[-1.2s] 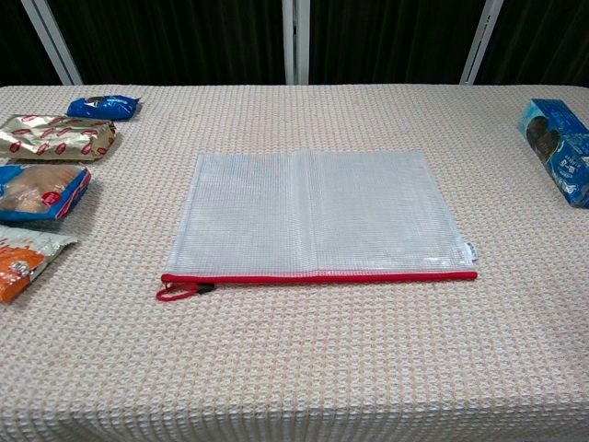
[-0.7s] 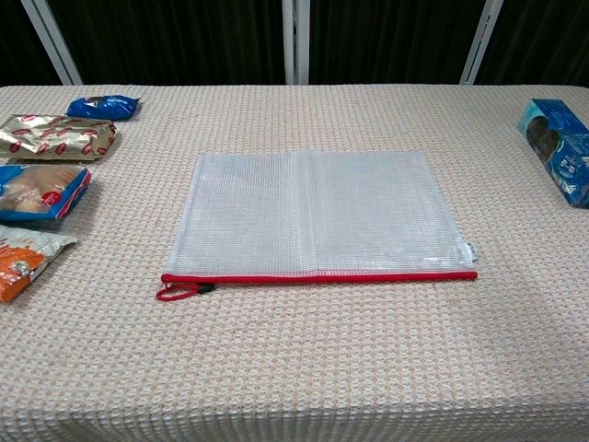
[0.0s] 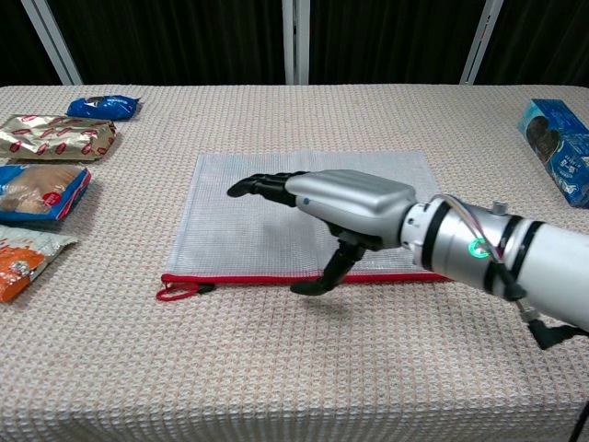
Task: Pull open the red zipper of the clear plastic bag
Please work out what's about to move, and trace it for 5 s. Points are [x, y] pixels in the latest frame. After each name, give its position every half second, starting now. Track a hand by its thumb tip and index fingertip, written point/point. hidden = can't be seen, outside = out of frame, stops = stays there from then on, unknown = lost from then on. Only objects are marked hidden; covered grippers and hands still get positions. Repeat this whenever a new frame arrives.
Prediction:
clear plastic bag with red zipper: [315, 218] [316, 204] [318, 196] [318, 196] [318, 196] [316, 197] [309, 201] stops
right robot hand: [293, 288]/[229, 192] [235, 255]/[179, 171] [202, 249]/[153, 197] [182, 257]/[149, 237] [169, 253]/[158, 247] [157, 242]/[153, 239] [137, 207]/[131, 203] [110, 164]/[104, 157] [99, 144]/[93, 136] [100, 139]/[94, 132] [102, 136]/[95, 129]
left robot hand: outside outside outside outside outside outside [2, 200]/[40, 124] [84, 206]/[116, 140] [159, 211]/[187, 163] [175, 209]/[194, 180] [179, 204]/[183, 192]

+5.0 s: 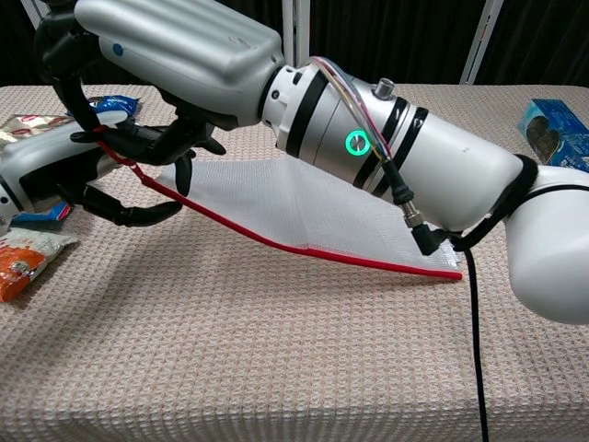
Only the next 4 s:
clear plastic bag with red zipper: [305, 202] [298, 199] [292, 196] [288, 193] [283, 191] [273, 187] [257, 180] [243, 166] [248, 169]
right robot hand: [102, 136]/[95, 129] [146, 146]/[139, 139] [178, 162]/[171, 156] [201, 175]/[194, 170] [214, 173]/[208, 170] [256, 178]/[249, 173] [351, 194]/[346, 188] [463, 204]/[459, 198] [495, 208]/[490, 202]
left robot hand: [179, 204]/[183, 192] [169, 187]/[166, 180] [160, 175]/[157, 167] [152, 164]/[151, 155] [146, 156]/[145, 145] [137, 147]/[136, 137] [119, 143]/[117, 137] [103, 158]/[99, 149] [105, 172]/[100, 163]

